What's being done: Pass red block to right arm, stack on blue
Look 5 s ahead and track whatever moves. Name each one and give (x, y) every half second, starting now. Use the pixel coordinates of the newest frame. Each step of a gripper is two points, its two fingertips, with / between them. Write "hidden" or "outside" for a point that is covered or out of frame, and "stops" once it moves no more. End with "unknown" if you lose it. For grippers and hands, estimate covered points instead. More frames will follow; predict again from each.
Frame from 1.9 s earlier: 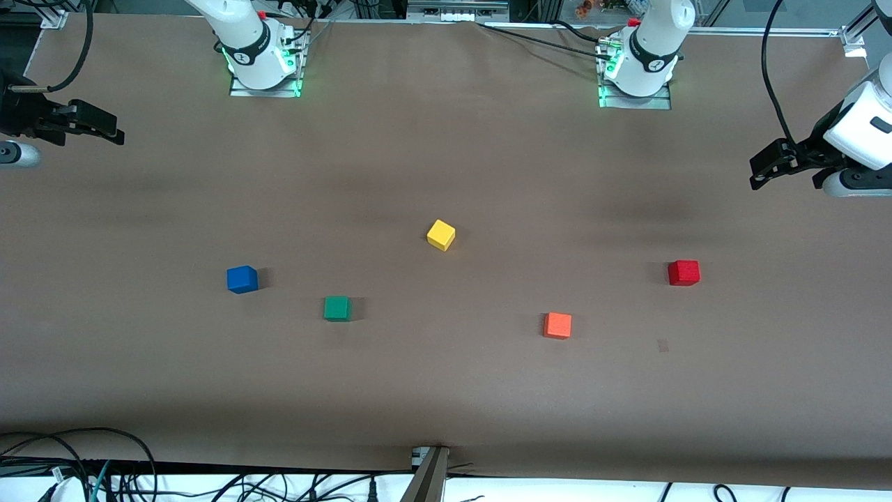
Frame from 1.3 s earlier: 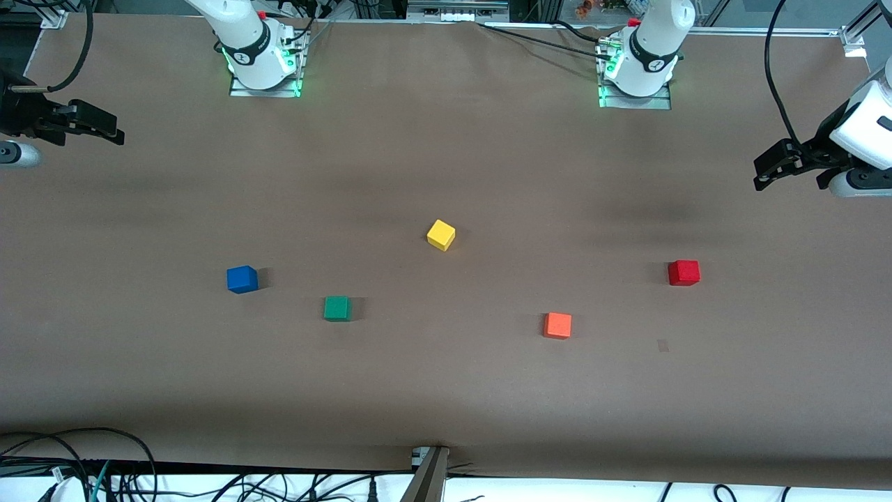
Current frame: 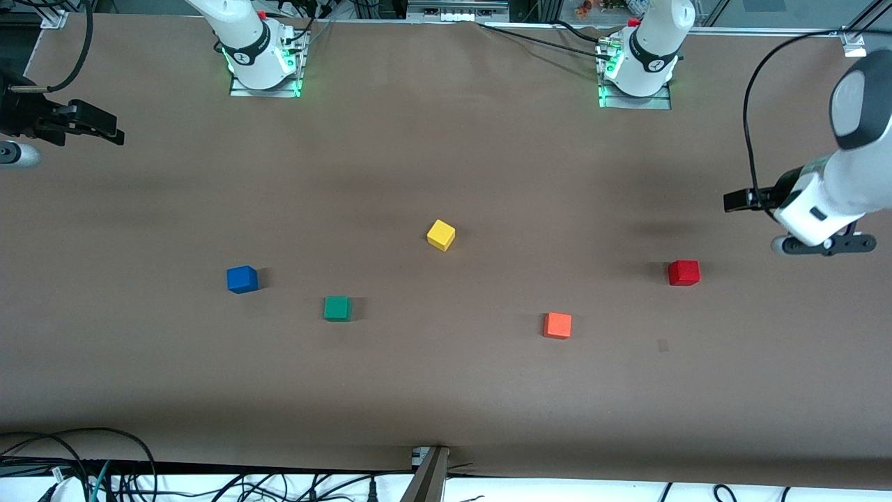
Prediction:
robot's left gripper: (728, 206)/(778, 204) (789, 201)/(843, 208) outside outside outside outside (879, 230)/outside (826, 252)/(844, 287) (781, 255)/(793, 290) (756, 262)/(767, 297) (730, 266)/(739, 301)

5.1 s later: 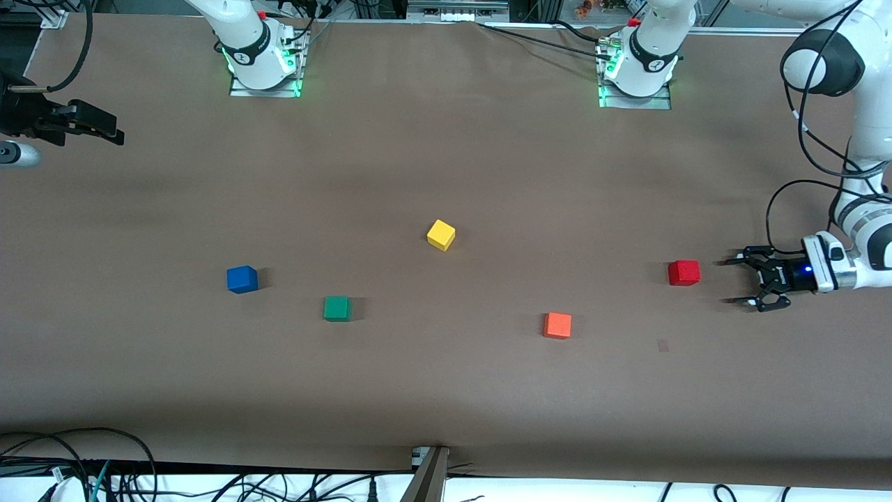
red block: (683, 273) (683, 273) (683, 273) (683, 273) (676, 275) (657, 280) (617, 285) (567, 290) (502, 291) (427, 260) (394, 240)
robot's left gripper: (726, 265)/(735, 301) (708, 259)/(715, 294) (692, 258)/(695, 292) (678, 258)/(679, 289) (669, 265)/(669, 285) (644, 268)/(642, 291) (633, 269)/(629, 297) (559, 274)/(556, 307) (485, 275)/(487, 311) (401, 242)/(404, 275) (370, 229)/(375, 262)
robot's right gripper: (66, 141)/(120, 140) (66, 141)/(120, 140) (66, 141)/(120, 140) (66, 141)/(120, 140) (66, 141)/(120, 140) (70, 145)/(123, 143) (103, 168)/(152, 164) (134, 181)/(178, 174) (181, 190)/(215, 182) (244, 201)/(261, 192) (270, 223)/(265, 223)

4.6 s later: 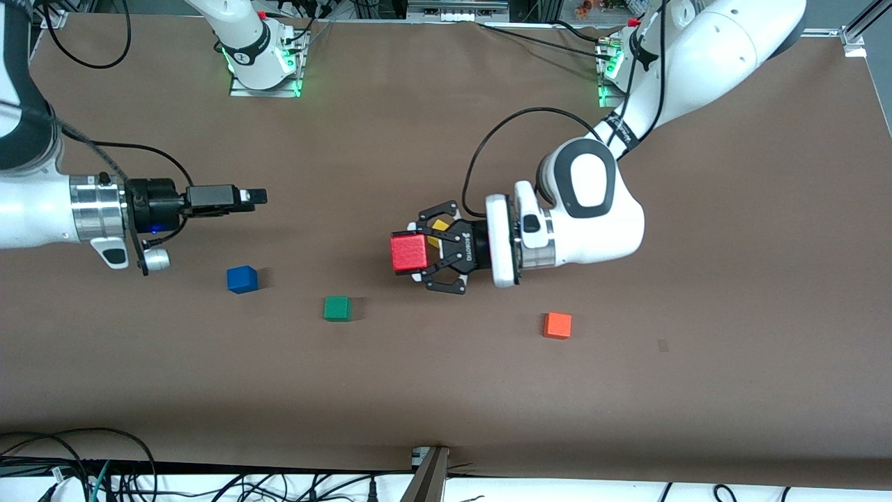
red block: (408, 252) (389, 236) (370, 220) (369, 219) (369, 219) (369, 219) (369, 219) (369, 219) (371, 219) (369, 221) (335, 237)
robot's left gripper: (392, 238)/(396, 271) (365, 226)/(371, 258) (353, 208)/(361, 242) (353, 208)/(361, 242) (353, 208)/(361, 242) (353, 208)/(361, 242) (353, 207)/(360, 241) (353, 207)/(361, 241) (353, 207)/(362, 243) (364, 202)/(378, 260) (393, 194)/(405, 250)
robot's right gripper: (255, 204)/(267, 196) (278, 230)/(268, 233) (318, 240)/(305, 246) (339, 233)/(328, 233) (364, 233)/(358, 231) (369, 228)/(364, 226) (372, 222)/(369, 220) (375, 222)/(373, 221) (376, 222)/(374, 220) (376, 223)/(374, 221) (347, 236)/(353, 235)

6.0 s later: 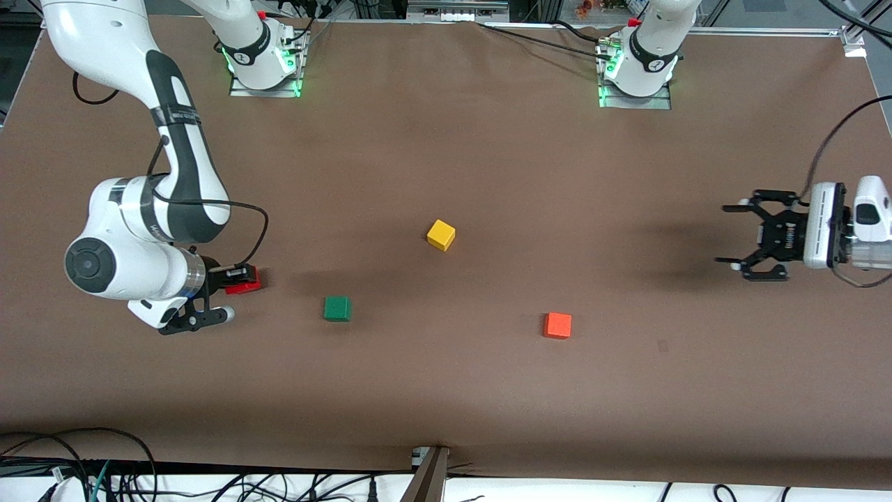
robot's left gripper: (724, 212)/(718, 259) (876, 232)/(882, 280) outside outside outside (866, 149)/outside (790, 194)/(850, 223) (748, 200)/(806, 217) (715, 200)/(771, 208) (740, 175)/(798, 180) (756, 183)/(812, 185)
robot's right gripper: (228, 284)/(252, 279) (223, 290)/(247, 285) (218, 290)/(242, 284) (219, 284)/(243, 279) (219, 281)/(243, 276) (216, 280)/(240, 276) (216, 279)/(240, 275) (216, 279)/(240, 275) (217, 279)/(241, 275) (206, 284)/(245, 278) (184, 279)/(227, 272)

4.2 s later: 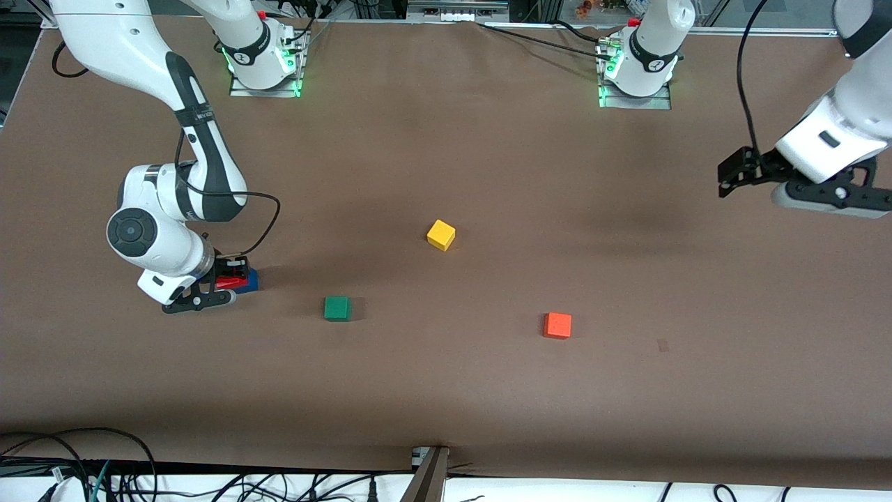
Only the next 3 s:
robot's left gripper: (724, 190)/(782, 197) (743, 177)/(801, 181) (761, 184)/(817, 185) (764, 182)/(821, 183) (773, 185)/(832, 185) stops
robot's right gripper: (217, 280)/(241, 276) (201, 285)/(242, 278) (170, 270)/(215, 263) (126, 225)/(179, 219) (95, 173)/(153, 169) (52, 127)/(113, 124) (63, 125)/(119, 122)

